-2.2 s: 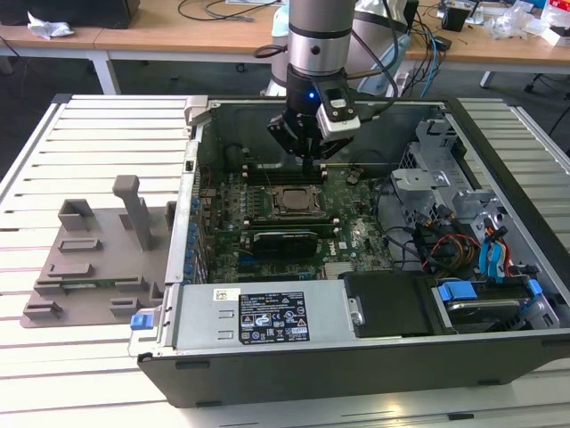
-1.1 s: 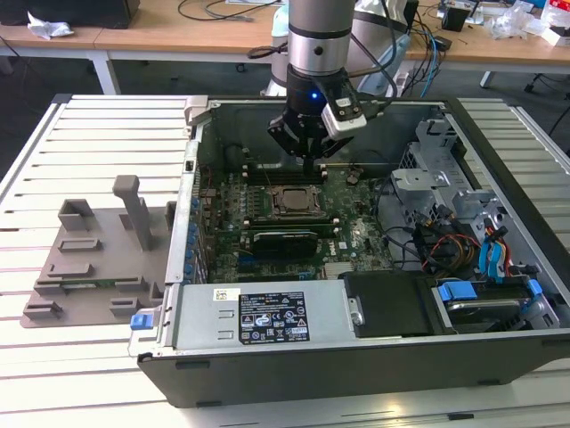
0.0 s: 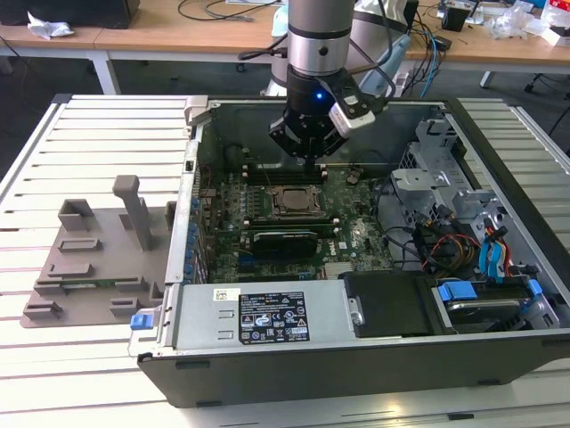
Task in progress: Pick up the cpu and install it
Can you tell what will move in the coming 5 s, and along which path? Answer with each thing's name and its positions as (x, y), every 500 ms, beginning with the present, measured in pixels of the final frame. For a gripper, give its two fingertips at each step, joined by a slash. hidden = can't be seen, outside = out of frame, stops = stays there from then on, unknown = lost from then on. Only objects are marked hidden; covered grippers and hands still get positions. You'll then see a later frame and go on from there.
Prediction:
gripper: (309, 174)/(309, 174) (309, 174)/(309, 174) (304, 175)/(304, 175) (304, 174)/(304, 174) (305, 168)/(304, 168) (305, 166)/(305, 166) (299, 166)/(299, 166) (292, 166)/(291, 166) (287, 166)/(287, 166) (284, 166)/(284, 166) (280, 166)/(279, 166)

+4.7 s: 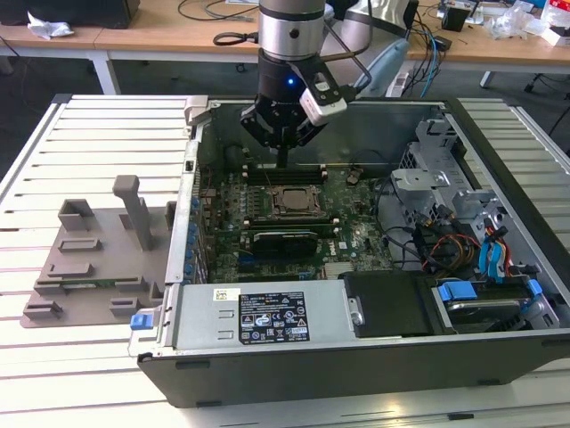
metal CPU socket lever: (265, 173) (265, 173) (265, 173) (265, 173) (265, 173) (265, 173) (266, 173) (272, 174) (277, 175) (283, 175) (286, 176)
gripper: (282, 166)/(282, 166) (276, 165)/(276, 165) (268, 165)/(267, 165) (262, 166)/(262, 166) (259, 167)/(259, 167) (254, 165)/(254, 165) (252, 164)/(252, 164) (259, 163)/(259, 163) (266, 163)/(266, 163) (272, 163)/(272, 163) (276, 164)/(276, 164)

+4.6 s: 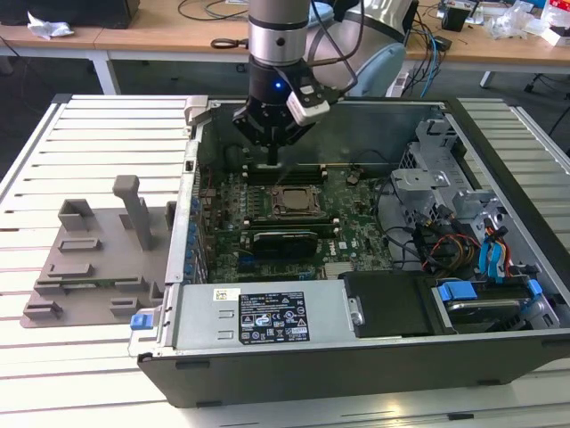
metal CPU socket lever: (284, 176) (286, 176) (288, 177) (290, 178) (290, 178) (290, 178) (291, 180) (291, 182) (292, 185) stops
gripper: (273, 164)/(272, 164) (277, 164)/(277, 164) (277, 164)/(277, 164) (279, 168)/(279, 168) (280, 172)/(280, 172) (283, 177)/(282, 177) (287, 179)/(286, 179) (292, 182)/(292, 182) (295, 185)/(295, 185) (296, 187)/(296, 187) (301, 187)/(300, 187)

